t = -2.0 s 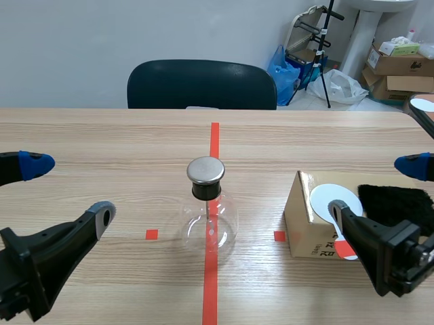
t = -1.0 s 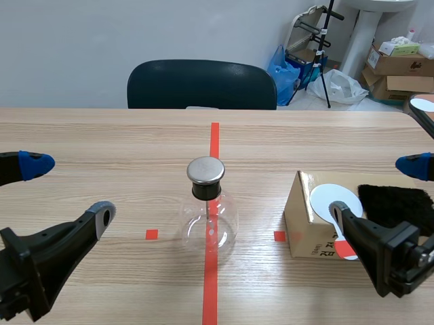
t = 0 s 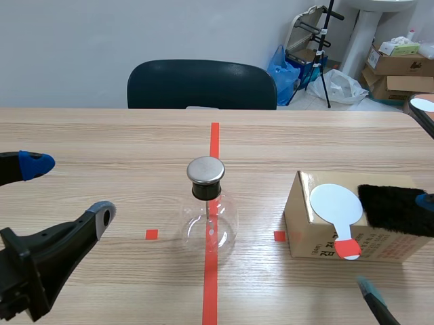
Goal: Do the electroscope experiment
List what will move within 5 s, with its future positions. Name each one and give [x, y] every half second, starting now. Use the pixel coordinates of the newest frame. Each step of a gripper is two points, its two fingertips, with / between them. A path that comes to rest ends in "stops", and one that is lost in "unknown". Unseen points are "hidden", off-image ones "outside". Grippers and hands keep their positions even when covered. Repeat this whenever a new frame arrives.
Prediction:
robot's right gripper: [362, 285]/[417, 213] [369, 322]/[411, 241] outside/[398, 272] [360, 290]/[392, 236] [329, 268]/[357, 217] [330, 268]/[358, 217] [332, 266]/[357, 220] [343, 245]/[344, 244] stops

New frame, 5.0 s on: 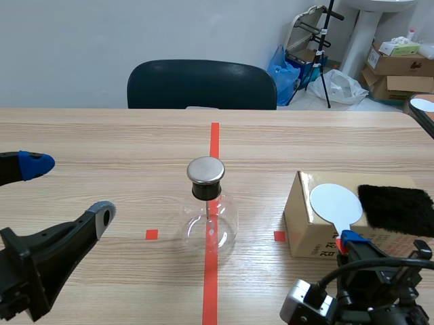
white round paddle with red-taped handle: [338, 215] [338, 215] [338, 215] [338, 215] [338, 215] [340, 213] [342, 195] [325, 157] [298, 155] [289, 157] [288, 159]
robot's left gripper: [57, 166]/[112, 205] [57, 166]/[112, 205] [57, 166]/[112, 205] [57, 166]/[112, 205] [57, 166]/[112, 205] [57, 165]/[111, 204] [57, 165]/[111, 204] [57, 165]/[111, 204] [108, 215]/[108, 215] [132, 231]/[132, 231] [161, 228]/[161, 228]
robot's right gripper: [344, 245]/[344, 244] [344, 245]/[344, 244] [344, 245]/[344, 244] [344, 245]/[344, 244] [344, 245]/[344, 244] [344, 245]/[344, 244] [352, 214]/[353, 213] [335, 180]/[335, 179] [303, 182]/[304, 181] [296, 184]/[296, 183] [296, 184]/[296, 183]

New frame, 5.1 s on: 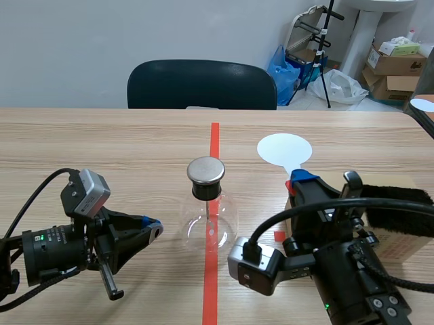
white round paddle with red-taped handle: [288, 160] [288, 160] [288, 160] [288, 160] [288, 160] [288, 160] [288, 160] [288, 160] [283, 161] [265, 166] [248, 172]
robot's right gripper: [296, 184]/[296, 183] [296, 184]/[296, 183] [296, 184]/[296, 183] [296, 184]/[296, 183] [296, 184]/[296, 183] [296, 184]/[296, 183] [296, 184]/[296, 183] [296, 184]/[296, 183] [296, 184]/[296, 183] [295, 185]/[295, 184] [279, 188]/[279, 188]

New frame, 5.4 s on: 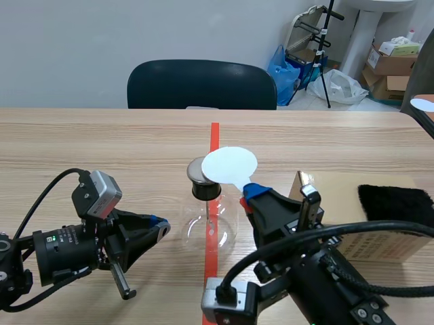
white round paddle with red-taped handle: [235, 175] [227, 179] [219, 182] [216, 183] [263, 164] [306, 152] [307, 151] [260, 164] [224, 177] [218, 180] [218, 180]
robot's right gripper: [251, 199]/[251, 198] [233, 208]/[233, 207] [234, 208]/[234, 207] [234, 208]/[234, 207] [272, 186]/[272, 185] [318, 175]/[319, 174] [323, 174]/[324, 173] [270, 187]/[270, 186] [237, 204]/[237, 203] stops

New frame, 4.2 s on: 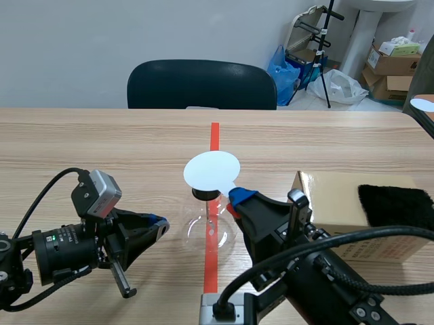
white round paddle with red-taped handle: [218, 180] [218, 180] [232, 176] [269, 164] [305, 153] [318, 150] stops
robot's right gripper: [237, 204]/[237, 203] [237, 204]/[237, 203] [237, 204]/[237, 203] [265, 189]/[265, 188] [313, 175]/[314, 175] [325, 174]/[325, 173] stops

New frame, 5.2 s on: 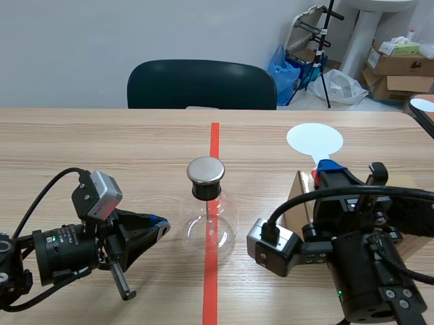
white round paddle with red-taped handle: [317, 150] [343, 149] [368, 158] [388, 183] [408, 208] [421, 223] [423, 225] [412, 226] [389, 230] [380, 237] [398, 236]
robot's left gripper: [169, 226]/[169, 226] [169, 226]/[169, 226] [150, 223]/[150, 223] [85, 246]/[85, 246] [69, 239]/[70, 246] [58, 193]/[74, 294] stops
robot's right gripper: [323, 174]/[323, 173] [336, 161]/[337, 160] [398, 190]/[398, 189] [433, 228]/outside [429, 249]/[430, 248] [421, 254]/[422, 253] [414, 260]/[415, 259] [416, 262]/[417, 261] [414, 265]/[415, 265] [417, 269]/[418, 268] outside

